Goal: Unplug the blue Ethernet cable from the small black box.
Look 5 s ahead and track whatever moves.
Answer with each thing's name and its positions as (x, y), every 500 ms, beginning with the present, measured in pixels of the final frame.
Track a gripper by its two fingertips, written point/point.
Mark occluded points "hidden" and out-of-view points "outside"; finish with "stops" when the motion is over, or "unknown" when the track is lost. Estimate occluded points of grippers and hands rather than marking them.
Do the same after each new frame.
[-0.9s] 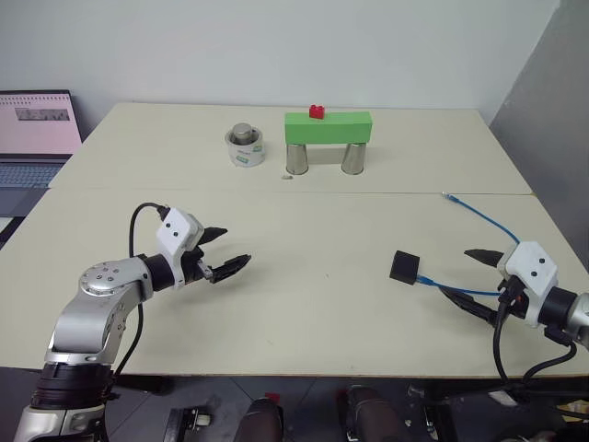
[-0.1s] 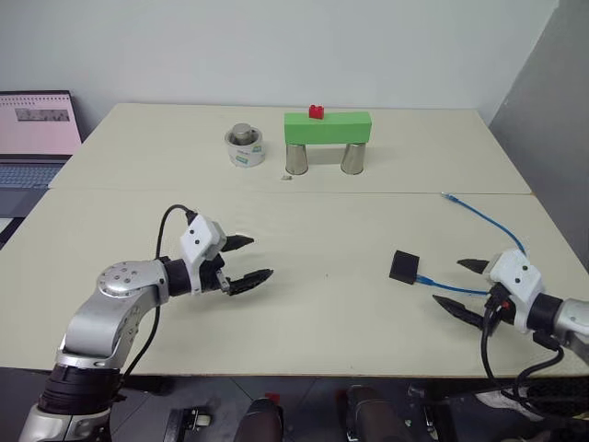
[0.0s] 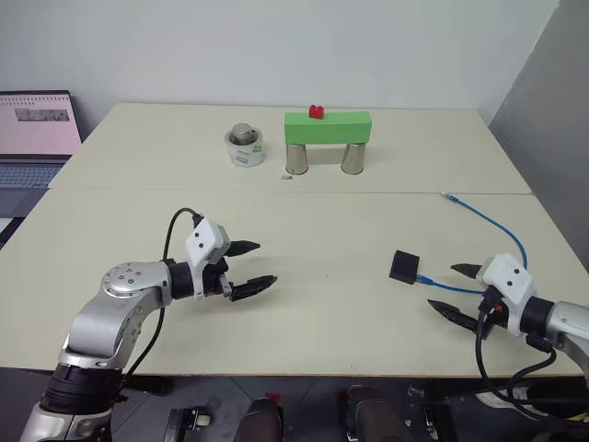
small black box: (405, 267) (396, 265) (388, 262) (361, 252) (328, 254) (307, 255) (301, 254) (312, 258) (314, 264) stops
blue Ethernet cable: (484, 250) (478, 249) (473, 248) (455, 244) (429, 243) (414, 243) (411, 242) (411, 246) (411, 251) stops
left gripper: (260, 245)/(278, 277) (271, 249)/(286, 279) (281, 253)/(294, 281) (292, 253)/(303, 274) (305, 251)/(312, 269) (314, 253)/(316, 262) (308, 254)/(309, 260) (320, 259)/(320, 265) (321, 266)/(321, 271) stops
right gripper: (450, 267)/(427, 299) (431, 267)/(417, 289) (412, 268)/(406, 279) (380, 256)/(380, 261) (349, 253)/(350, 260) (330, 251)/(332, 260) (341, 253)/(343, 281) (348, 247)/(341, 276) (341, 251)/(333, 278) (336, 263)/(329, 288) (334, 268)/(329, 285)

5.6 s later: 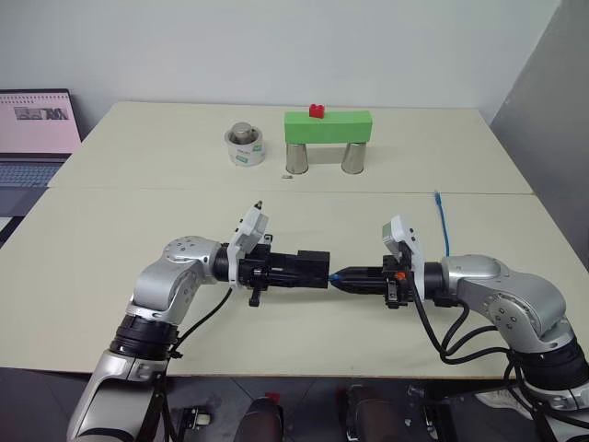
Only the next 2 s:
small black box: (313, 270) (302, 270) (288, 271) (280, 249) (242, 199)
blue Ethernet cable: (410, 256) (417, 257) (425, 258) (453, 239) (454, 241)
left gripper: (320, 272)/(320, 277) (309, 272)/(309, 278) (295, 272)/(294, 278) (288, 249)/(289, 255) (243, 193)/(249, 200)
right gripper: (331, 274)/(329, 281) (341, 265)/(339, 271) (353, 254)/(352, 259) (380, 220)/(376, 225) (349, 221)/(330, 254)

